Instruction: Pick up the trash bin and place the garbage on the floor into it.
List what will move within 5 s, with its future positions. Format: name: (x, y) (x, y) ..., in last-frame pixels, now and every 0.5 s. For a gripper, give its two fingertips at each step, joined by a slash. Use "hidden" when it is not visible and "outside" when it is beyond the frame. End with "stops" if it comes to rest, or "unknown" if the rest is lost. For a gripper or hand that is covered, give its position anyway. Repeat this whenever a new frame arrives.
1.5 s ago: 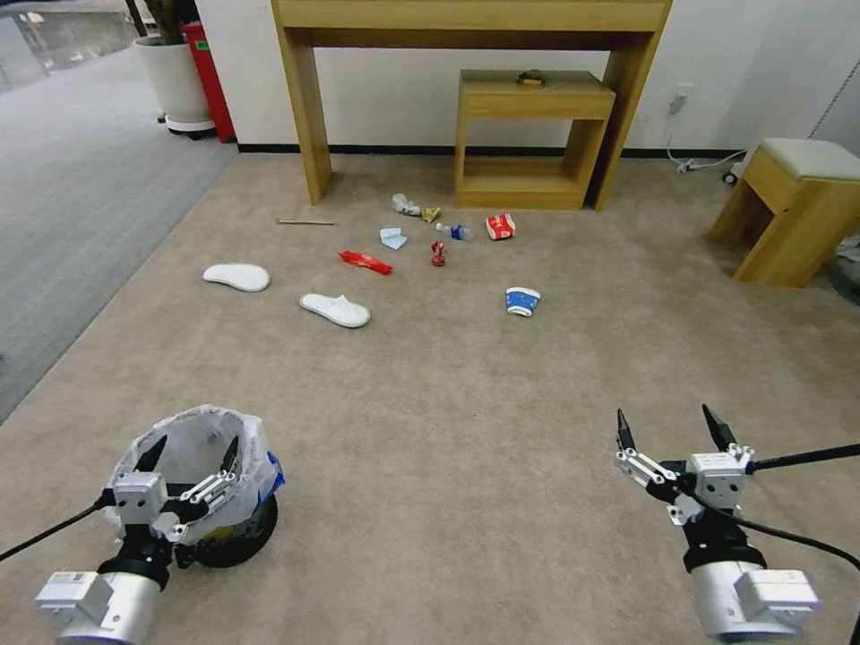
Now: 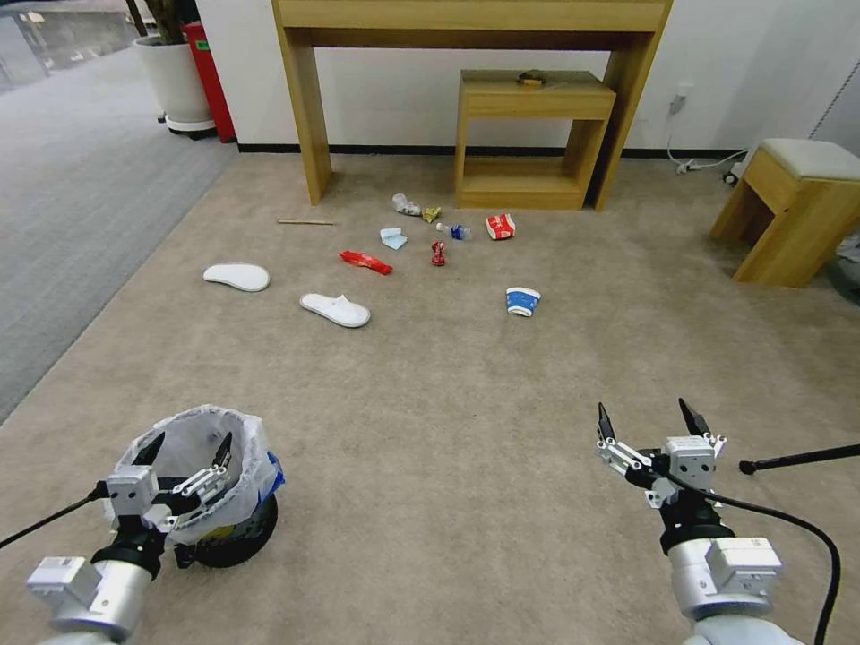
black trash bin with plastic liner: (200, 485) (200, 485) (200, 485) (200, 485) (200, 485) (202, 486) (209, 486) (203, 463) (177, 481) (160, 528) (176, 528)
white slipper: (336, 310) (336, 310) (336, 310) (336, 310) (336, 310) (336, 310) (336, 310) (336, 310) (336, 310) (340, 314) (371, 328)
white slipper: (238, 277) (238, 277) (238, 277) (238, 277) (238, 277) (238, 277) (238, 277) (238, 277) (238, 277) (241, 279) (266, 290)
red chopstick wrapper: (365, 262) (365, 262) (365, 262) (365, 262) (365, 262) (365, 262) (365, 262) (365, 262) (365, 262) (370, 265) (398, 276)
robot's left gripper: (166, 440)/(234, 439) (138, 423)/(201, 426) (104, 465)/(165, 465) (115, 470)/(172, 468) (124, 472)/(174, 470) (143, 473)/(165, 472) (152, 475)/(156, 475) (144, 455)/(144, 455) (106, 481)/(106, 481) (87, 543)/(87, 543) (104, 533)/(104, 532)
robot's right gripper: (682, 403)/(601, 408) (683, 407)/(603, 410) (664, 413)/(590, 416) (670, 423)/(597, 423) (672, 424)/(599, 422) (671, 422)/(597, 419) (677, 420)/(602, 416) (692, 409)/(615, 403) (711, 402)/(629, 398) (690, 397)/(610, 397) (681, 394)/(601, 395)

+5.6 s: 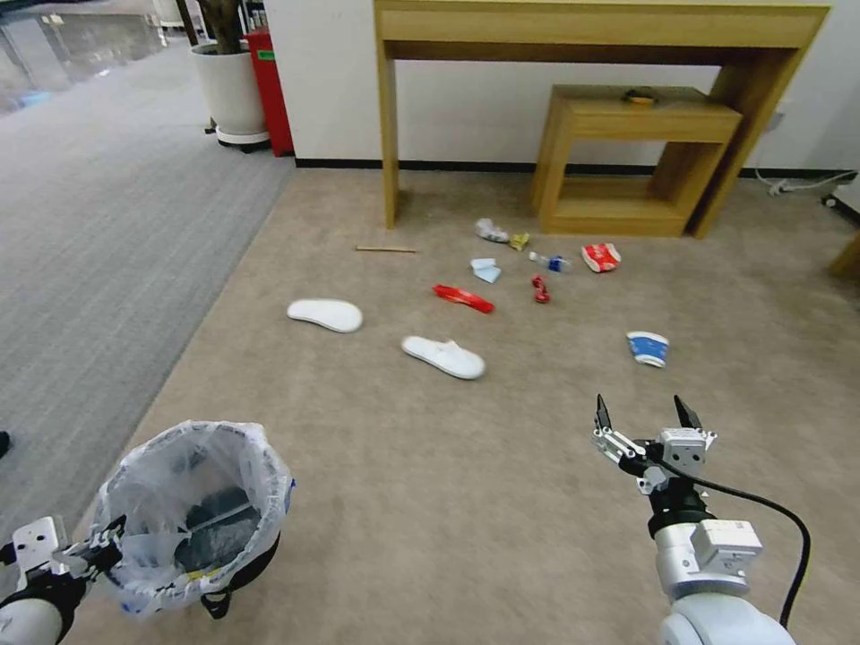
black trash bin with plastic liner: (195, 517) (196, 511) (196, 513) (179, 526) (162, 538) (140, 551) (120, 561) (114, 556) (113, 548) (116, 543) (132, 531)
white slipper: (445, 357) (457, 400) (464, 435) (465, 464) (467, 493) (468, 499) (468, 499) (468, 499) (468, 497) (473, 492) (347, 469)
white slipper: (327, 314) (327, 349) (324, 378) (318, 400) (313, 422) stops
red chopstick wrapper: (464, 298) (477, 329) (482, 355) (485, 374) (488, 394) stops
robot's left gripper: (124, 520)/(124, 520) (125, 517)/(126, 517) (128, 518)/(128, 518) (129, 525)/(129, 525) (97, 542)/(97, 542) (56, 581)/(57, 581) (42, 584)/(42, 584) (36, 577)/(36, 577) (40, 568)/(40, 568) (42, 561)/(43, 561) (51, 556)/(51, 556)
robot's right gripper: (678, 400)/(600, 399) (670, 403)/(594, 402) (669, 407)/(593, 405) (653, 412)/(581, 412) (584, 448)/(533, 459) (550, 487)/(508, 507) (506, 483)/(474, 501) (504, 488)/(473, 503) (495, 494)/(483, 499) (493, 494)/(493, 494) (485, 421)/(485, 421)

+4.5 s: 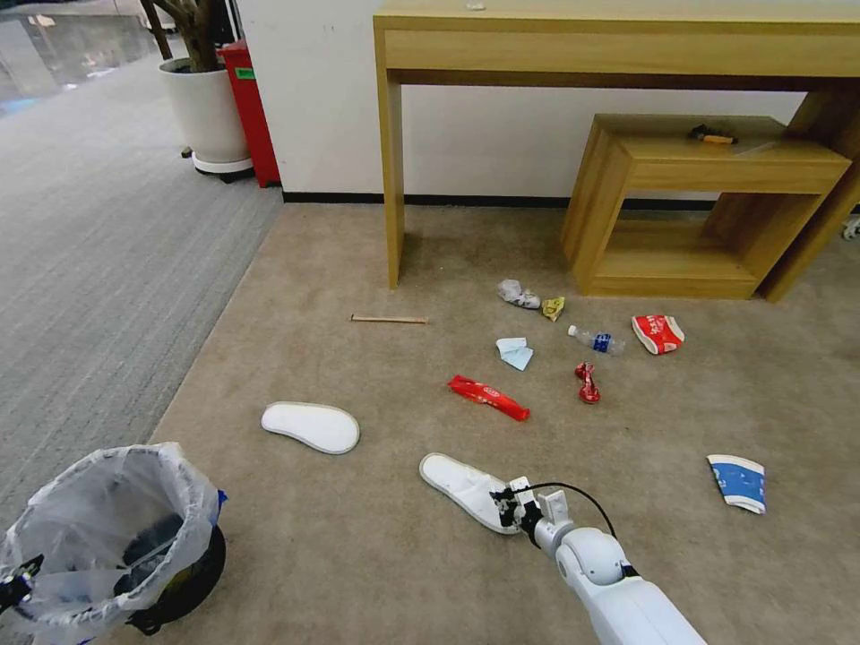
black trash bin with plastic liner: (116, 543) (132, 531) (148, 520) (164, 508) (169, 495) (160, 494) (136, 506) (125, 516) (132, 519) stops
white slipper: (473, 492) (347, 469) (220, 447) (94, 425) (97, 460) (125, 476) (149, 497) (137, 505) (145, 507) stops
white slipper: (312, 426) (312, 426) (312, 426) (312, 426) (312, 426) (312, 426) (312, 426) (318, 428) (334, 432) (349, 438) (359, 454)
red chopstick wrapper: (489, 398) (489, 398) (489, 398) (489, 398) (489, 398) (489, 398) (489, 398) (496, 399) (512, 403) (528, 408) (544, 421)
robot's left gripper: (42, 561)/(43, 561) (51, 556)/(51, 556) (84, 540)/(85, 540) (98, 513)/(98, 513) (106, 502)/(106, 502) (100, 498)/(101, 498) (69, 516)/(69, 515) (48, 538)/(49, 538) (62, 537)/(62, 537) (69, 531)/(69, 531) (68, 530)/(68, 530)
robot's right gripper: (493, 494)/(493, 494) (485, 421)/(485, 421) (340, 337)/(340, 337) (149, 418)/(149, 419) (136, 452)/(136, 453) (157, 448)/(134, 473) (238, 372)/(187, 415) (405, 370)/(360, 394) (474, 385)/(429, 402) (483, 385)/(438, 401) (470, 390)/(425, 406)

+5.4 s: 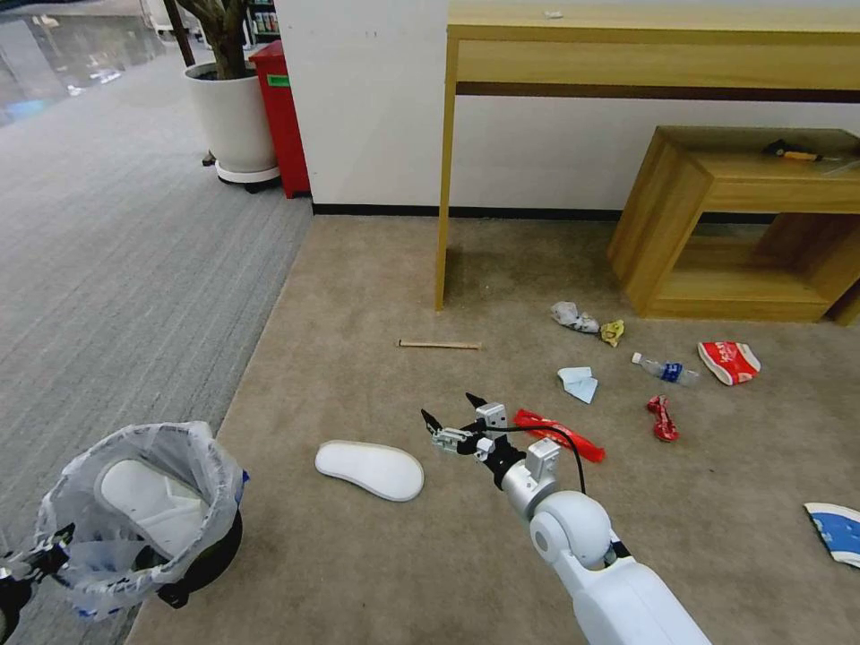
black trash bin with plastic liner: (141, 519) (140, 520) (140, 521) (138, 521) (136, 520) (139, 521) (141, 521) (156, 515) (188, 500) (195, 490) (194, 489)
white slipper: (155, 507) (155, 508) (156, 510) (153, 509) (151, 508) (153, 508) (156, 508) (170, 503) (201, 490) (208, 481) (205, 480)
white slipper: (371, 469) (376, 478) (382, 486) (383, 488) (384, 484) (388, 466) (392, 449) (375, 423) (325, 386) (273, 437) (246, 480)
red chopstick wrapper: (559, 435) (567, 443) (575, 450) (576, 451) (576, 451) (576, 451) (576, 451) (576, 451) hidden hidden (576, 451)
robot's left gripper: (73, 529)/(73, 529) (75, 531)/(75, 531) (71, 533)/(71, 533) (67, 536)/(68, 536) (66, 532)/(66, 532) (66, 531)/(67, 531) (67, 532)/(67, 532) (79, 531)/(79, 530) (120, 507)/(120, 507) (130, 493)/(130, 493) (129, 493)/(129, 493)
robot's right gripper: (469, 395)/(425, 412) (465, 423)/(424, 441) (448, 460)/(414, 479) (436, 466)/(405, 486) (423, 470)/(399, 488) (413, 481)/(405, 487) (411, 475)/(410, 476) (416, 412)/(415, 412) (373, 357)/(372, 357) (296, 409)/(295, 409) (279, 451)/(278, 451)

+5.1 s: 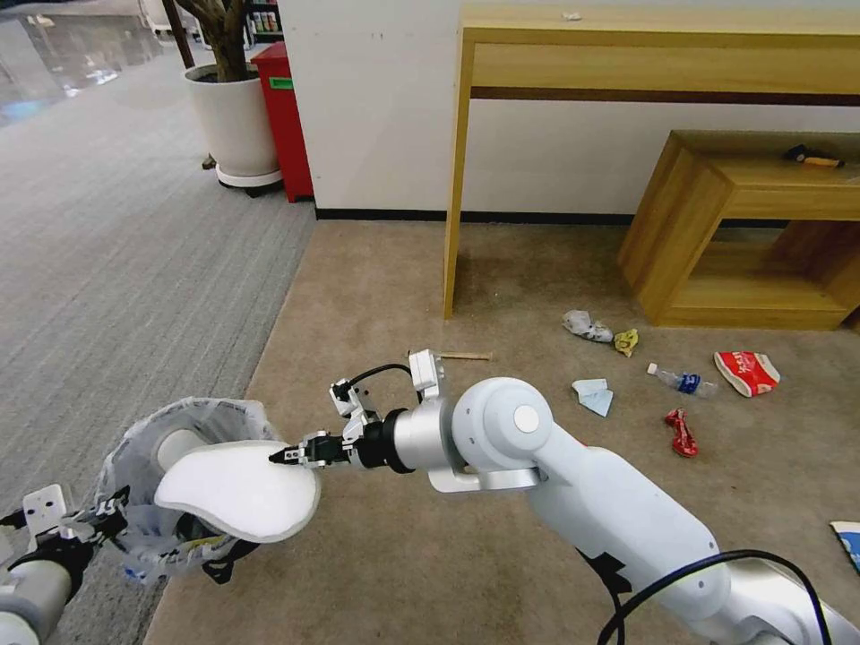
black trash bin with plastic liner: (193, 489) (193, 489) (193, 495) (189, 510) (193, 525) (198, 540) (202, 549) (195, 557) (185, 568) stops
white slipper: (204, 480) (204, 480) (203, 484) (197, 497) (202, 510) (208, 523) (213, 532) (207, 540) (197, 551) stops
white slipper: (241, 489) (258, 500) (228, 512) (223, 528) (226, 544) (231, 561) (234, 572) (230, 580) (222, 589) stops
red chopstick wrapper: (576, 451) (576, 451) hidden hidden hidden hidden (517, 452) (469, 451) (447, 450) stops
robot's left gripper: (129, 491)/(129, 491) (128, 491)/(128, 491) (129, 496)/(129, 495) (123, 511)/(124, 511) (139, 522)/(140, 522) (141, 537)/(141, 536) (136, 551)/(136, 551) (131, 561)/(131, 561) (115, 582)/(116, 582) (118, 576)/(118, 576) (118, 573)/(118, 573)
robot's right gripper: (280, 456)/(279, 456) (280, 457)/(263, 453) (303, 420)/(258, 403) (415, 364)/(372, 362) (523, 405)/(475, 417) (540, 402)/(491, 412) (547, 403)/(498, 413) (547, 408)/(499, 418) (509, 422)/(473, 441) (484, 424)/(452, 444) (470, 431)/(440, 452)

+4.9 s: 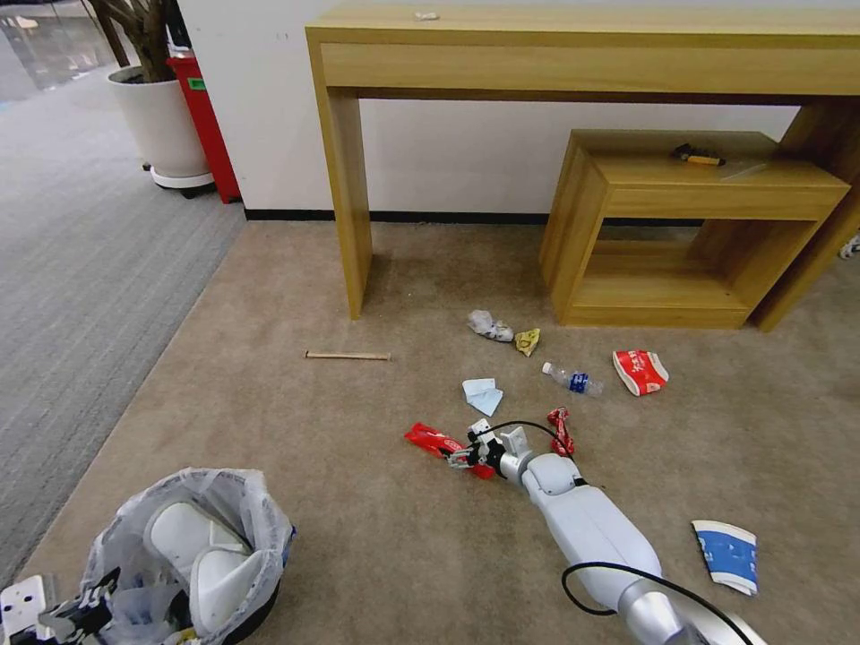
black trash bin with plastic liner: (187, 564) (187, 560) (190, 554) (194, 548) (200, 531) (206, 512) (211, 496) (210, 497) (203, 514) (214, 535) (222, 545)
white slipper: (198, 548) (198, 546) (201, 538) (205, 531) (211, 513) (217, 492) (222, 475) (221, 477) (214, 494) (222, 515) (228, 525)
white slipper: (226, 587) (224, 583) (227, 576) (230, 570) (236, 552) (242, 531) (247, 514) (245, 517) (236, 534) (240, 556) (246, 567)
red chopstick wrapper: (450, 450) (450, 450) (447, 442) (444, 433) (357, 432) (248, 432) (168, 439) (192, 464) (186, 478) (194, 500) (201, 509)
robot's left gripper: (118, 574)/(119, 573) (119, 569)/(119, 569) (120, 566)/(120, 565) (124, 554)/(124, 554) (147, 513)/(147, 513) (151, 499)/(152, 499) (148, 491)/(149, 491) (148, 491)/(148, 491) (134, 510)/(134, 509) (149, 534)/(149, 534) (155, 544)/(155, 544)
robot's right gripper: (472, 428)/(442, 449) (463, 442)/(441, 457) (454, 449)/(450, 452) (451, 436)/(451, 437) (414, 354)/(414, 354) (209, 369)/(209, 369) (192, 435)/(191, 435) (220, 428)/(197, 447) (287, 365)/(234, 399) (458, 379)/(412, 400) (521, 415)/(471, 431)

